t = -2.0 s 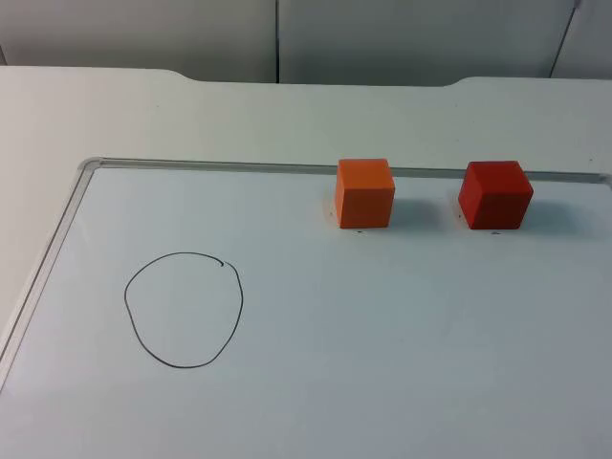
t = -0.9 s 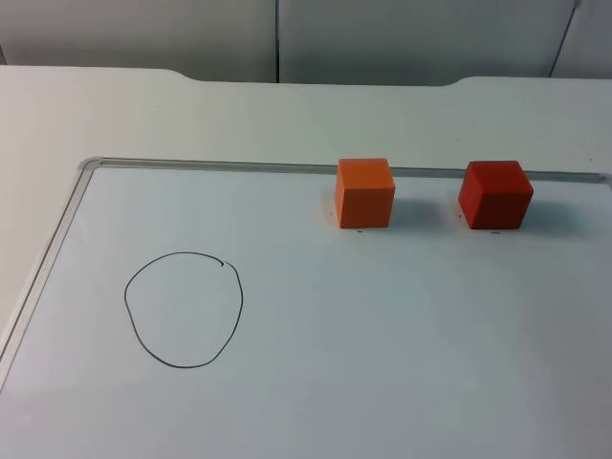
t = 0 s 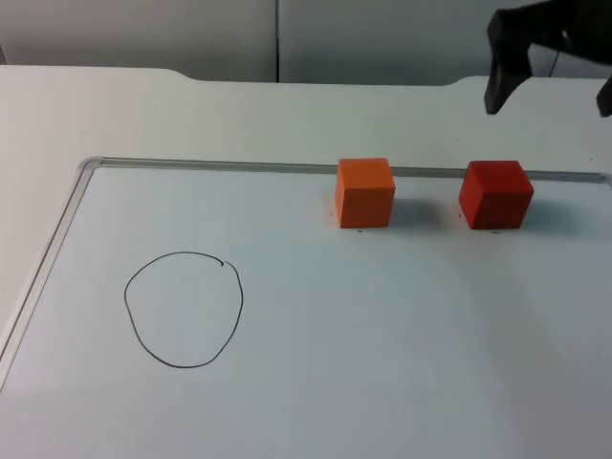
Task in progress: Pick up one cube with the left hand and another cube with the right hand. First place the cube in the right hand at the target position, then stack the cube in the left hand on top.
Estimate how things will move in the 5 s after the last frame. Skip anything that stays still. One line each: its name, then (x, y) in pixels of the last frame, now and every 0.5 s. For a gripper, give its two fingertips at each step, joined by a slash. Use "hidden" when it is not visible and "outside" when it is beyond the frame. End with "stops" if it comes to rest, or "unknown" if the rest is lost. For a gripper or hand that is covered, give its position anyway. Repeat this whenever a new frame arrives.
left gripper: outside outside outside outside outside outside outside outside (289, 39)/(408, 19) (312, 152)/(421, 126) (311, 186)/(416, 161)
right gripper: (491, 113)/(603, 116) (447, 193)/(547, 200) (463, 202)/(529, 201) outside outside outside outside outside outside outside outside

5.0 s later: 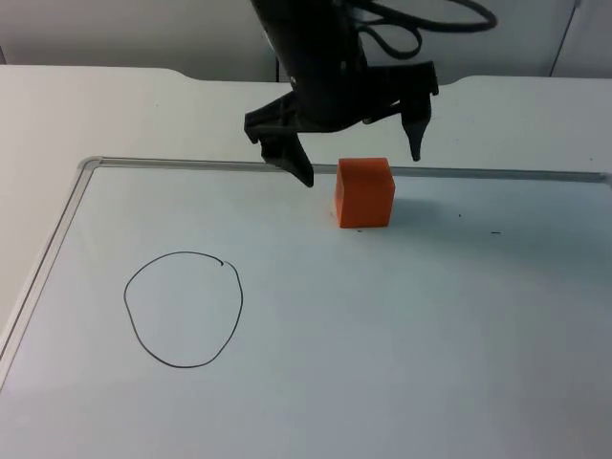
orange cube: (364, 193) (364, 193) (364, 193) (361, 194) (362, 193) (362, 125) hidden hidden hidden (2, 42) (4, 44)
left gripper: (311, 186)/(416, 161) (292, 192)/(395, 181) (305, 194)/(408, 186) (327, 195)/(398, 191) (335, 192)/(395, 189) (330, 117)/(396, 123) outside outside outside outside (0, 14)/(4, 24)

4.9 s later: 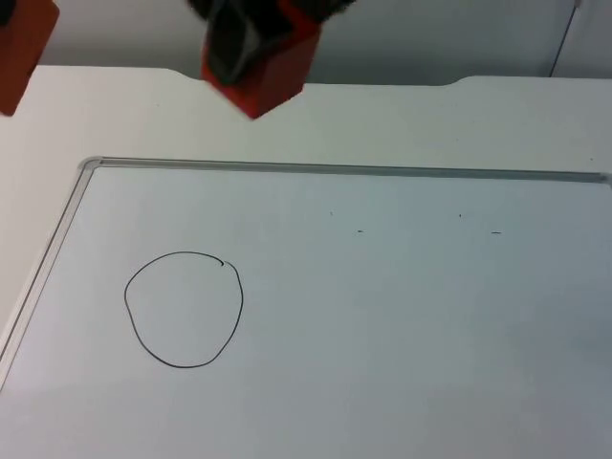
red cube: (261, 57) (202, 222) (198, 246) (194, 270) (189, 283) (183, 284) stops
orange cube: (4, 44) (6, 45) (8, 43) (10, 42) (11, 41) (11, 42) (12, 43) (21, 49) (66, 102) (129, 190) (165, 216)
left gripper: (0, 14)/(4, 24) (0, 14)/(6, 25) (0, 12)/(9, 22) (0, 11)/(12, 20) (0, 10)/(13, 18) (0, 10)/(13, 19) (0, 10)/(14, 20) (0, 18)/(28, 27) (35, 72)/(92, 93) (94, 159)/(173, 197) (133, 189)/(203, 225)
right gripper: (222, 78)/(289, 27) (171, 248)/(228, 198) (168, 272)/(223, 223) (165, 297)/(219, 249) (162, 310)/(214, 263) (155, 311)/(209, 264) (143, 319)/(217, 256) outside outside outside outside

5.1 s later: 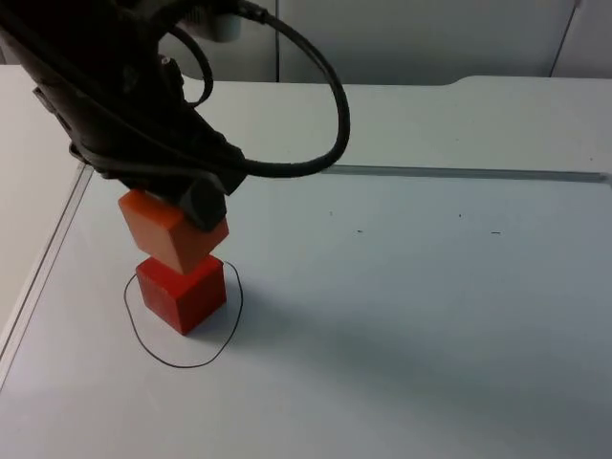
orange cube: (173, 221) (170, 239) (174, 250) stops
left gripper: (142, 194)/(210, 229) (141, 212)/(206, 251) (144, 223)/(208, 261) (144, 216)/(212, 254) (140, 196)/(218, 238) outside outside outside outside outside outside

